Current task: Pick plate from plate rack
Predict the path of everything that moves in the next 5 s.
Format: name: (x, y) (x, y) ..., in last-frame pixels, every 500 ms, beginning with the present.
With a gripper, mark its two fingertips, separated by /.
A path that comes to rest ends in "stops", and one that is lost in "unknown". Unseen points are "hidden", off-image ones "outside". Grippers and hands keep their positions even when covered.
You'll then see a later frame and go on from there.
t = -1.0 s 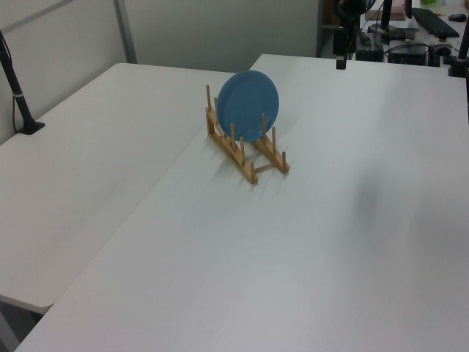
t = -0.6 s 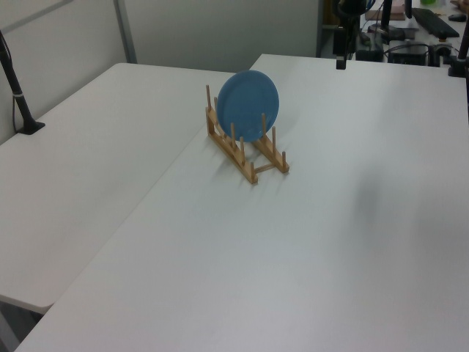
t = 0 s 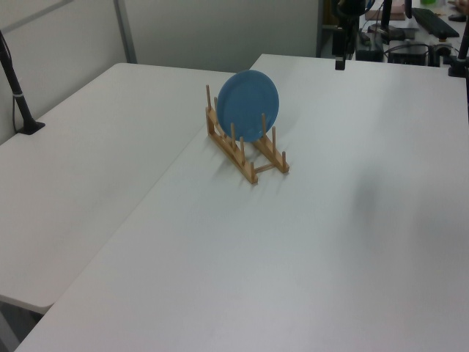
blue plate: (248, 106) (248, 106) (248, 106) (248, 106) (248, 106) (248, 105) (238, 97) (241, 79) (263, 89) (299, 123) (331, 162)
gripper: (349, 54)/(340, 69) (320, 53)/(309, 68) (286, 59)/(275, 75) (270, 74)/(261, 87) (265, 74)/(259, 83) (262, 70)/(257, 77) (260, 71)/(258, 73) (263, 51)/(262, 52) (280, 65)/(279, 66) (311, 87)/(311, 88) (326, 140)/(326, 141)

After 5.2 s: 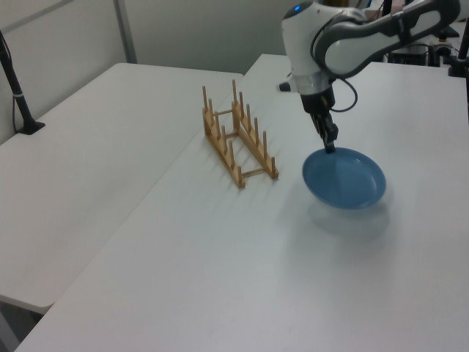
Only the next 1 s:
blue plate: (344, 179) (354, 199) (354, 199)
gripper: (330, 151)/(330, 151) (333, 170)/(336, 172) (315, 118)/(321, 135)

